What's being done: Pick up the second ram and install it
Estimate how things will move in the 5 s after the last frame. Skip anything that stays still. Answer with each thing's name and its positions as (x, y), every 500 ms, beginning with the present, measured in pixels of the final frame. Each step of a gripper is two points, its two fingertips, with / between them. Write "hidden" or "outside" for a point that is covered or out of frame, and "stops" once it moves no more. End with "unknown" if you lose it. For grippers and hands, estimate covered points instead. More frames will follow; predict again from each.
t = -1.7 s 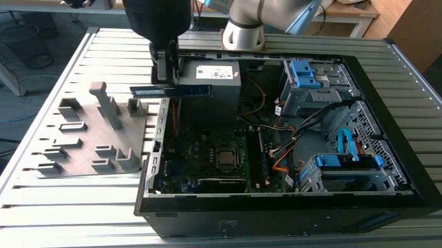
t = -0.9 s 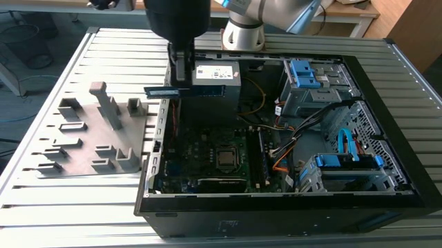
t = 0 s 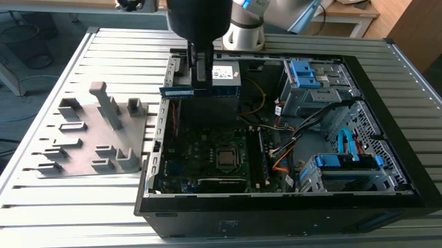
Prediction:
blue RAM stick: (200, 92) (208, 92) (216, 92) (223, 93) (231, 93) (238, 93) (245, 94) (252, 94) (259, 94) (266, 95) (273, 95)
gripper: (201, 93)/(201, 94) (208, 93)/(208, 95) (216, 93)/(216, 95) (224, 93)/(224, 95) (231, 93)/(231, 95) (239, 94)/(239, 96) (246, 94)/(246, 96) (252, 94)/(253, 96) (259, 94)/(259, 96) (265, 95)/(266, 96) (272, 95)/(273, 97)

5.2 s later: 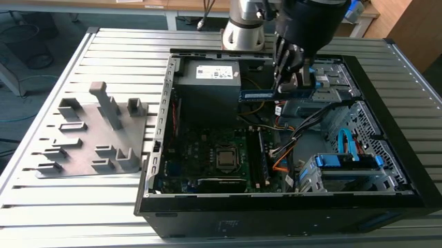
blue RAM stick: (276, 95) (275, 97) (273, 100) (272, 102) (270, 104) (268, 107) (265, 111) (262, 114) (259, 118) (257, 121) (256, 124)
gripper: (275, 95)/(276, 97) (280, 96)/(280, 98) (279, 98)/(279, 100) (277, 100)/(278, 102) (272, 103)/(272, 105) (267, 108)/(267, 110) (264, 113)/(264, 115) (261, 116)/(261, 118) (259, 118)/(260, 120) (258, 120)/(258, 122) (257, 124)/(257, 126)

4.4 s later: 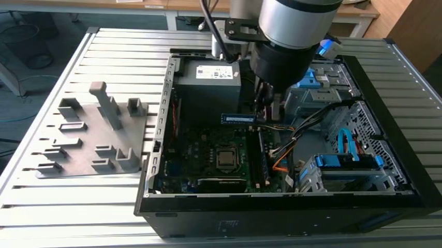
blue RAM stick: (257, 121) (256, 124) (256, 127) (256, 130) (255, 133) (255, 136) stops
gripper: (258, 120)/(258, 122) (257, 123)/(257, 125) (256, 127)/(256, 129) (255, 130)/(255, 132) (255, 133)/(255, 135) (255, 136)/(255, 137) stops

